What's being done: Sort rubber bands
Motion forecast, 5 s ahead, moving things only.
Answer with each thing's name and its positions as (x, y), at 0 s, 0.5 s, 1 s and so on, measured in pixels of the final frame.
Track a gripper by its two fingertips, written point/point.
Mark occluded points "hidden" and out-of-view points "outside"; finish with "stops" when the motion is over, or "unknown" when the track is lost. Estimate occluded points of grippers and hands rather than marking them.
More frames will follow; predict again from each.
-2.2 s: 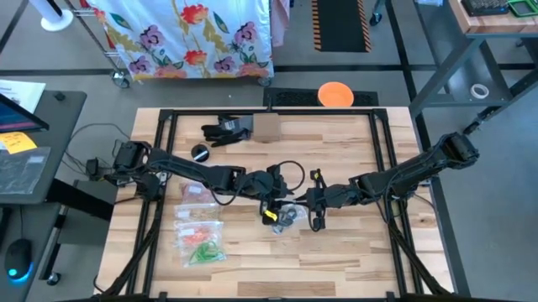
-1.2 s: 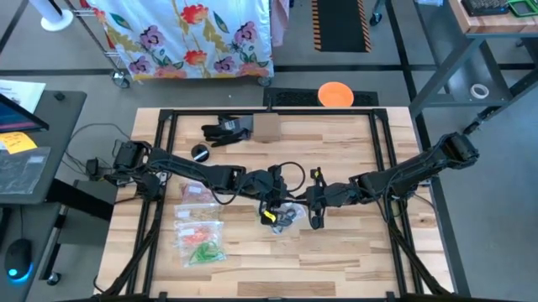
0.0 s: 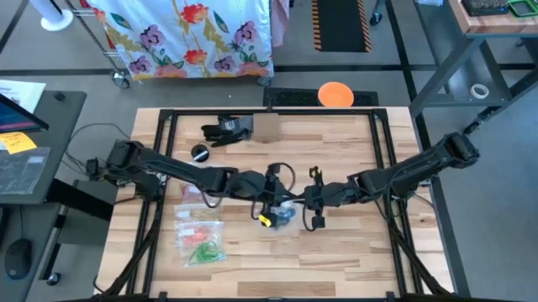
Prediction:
clear zip bag of dark rubber bands: (282, 213) (288, 209) (291, 214) (291, 223) (291, 231) (291, 231) (288, 231) (285, 229) (283, 227) (283, 222) (284, 216)
robot's left gripper: (297, 198)/(297, 198) (285, 203)/(285, 203) (274, 208)/(274, 208) (273, 215)/(273, 215) (276, 208)/(277, 215) (281, 212)/(281, 224) (282, 210)/(282, 222) (283, 213)/(283, 214) (283, 213)/(283, 213) (278, 210)/(278, 210) (278, 210)/(278, 210)
robot's right gripper: (293, 201)/(293, 200) (298, 193)/(298, 192) (292, 208)/(292, 207) (293, 211)/(293, 210) (289, 215)/(288, 214) (289, 217)/(289, 216) (286, 215)/(286, 214) (286, 214)/(285, 213) (284, 214)/(284, 210) (291, 200)/(290, 196) (301, 197)/(300, 193)

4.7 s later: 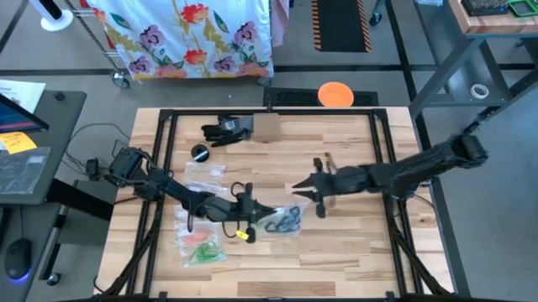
clear zip bag of dark rubber bands: (284, 219) (284, 215) (285, 211) (285, 206) (284, 208) stops
robot's left gripper: (277, 212)/(277, 212) (279, 205)/(279, 205) (278, 202)/(278, 202) (278, 202)/(278, 202) (278, 207)/(278, 207) (275, 201)/(276, 211) (273, 210)/(272, 221) (275, 206)/(275, 217) (275, 203)/(276, 213) (275, 206)/(275, 206) (275, 206)/(275, 206)
robot's right gripper: (293, 193)/(292, 188) (291, 201)/(290, 197) (279, 205)/(278, 200) (282, 205)/(281, 201) (281, 202)/(281, 201) (282, 212)/(282, 212) (281, 208)/(281, 208) (280, 207)/(280, 207) (280, 206)/(280, 206) stops

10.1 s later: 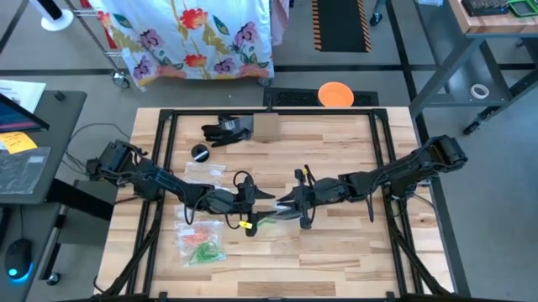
robot's left gripper: (275, 198)/(277, 211) (275, 198)/(277, 210) (276, 204)/(276, 204) (276, 207)/(276, 207) (276, 207)/(276, 207) (275, 203)/(275, 206) (275, 198)/(276, 212) (282, 203)/(284, 216) (282, 202)/(283, 215) (283, 208)/(283, 208) (281, 208)/(281, 208)

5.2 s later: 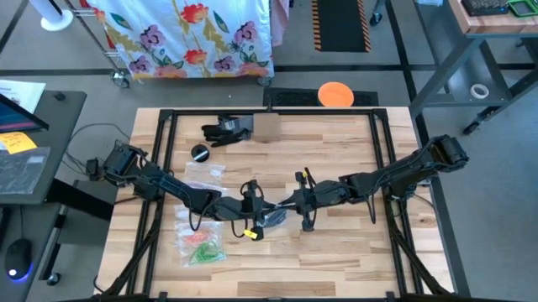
robot's left gripper: (281, 209)/(281, 209) (281, 209)/(281, 209) (282, 210)/(282, 210) (281, 207)/(282, 212) (285, 200)/(287, 210) (285, 200)/(286, 209) (286, 202)/(286, 207) (286, 205)/(286, 205) (283, 204)/(283, 204) (283, 201)/(283, 201) (283, 198)/(285, 209)

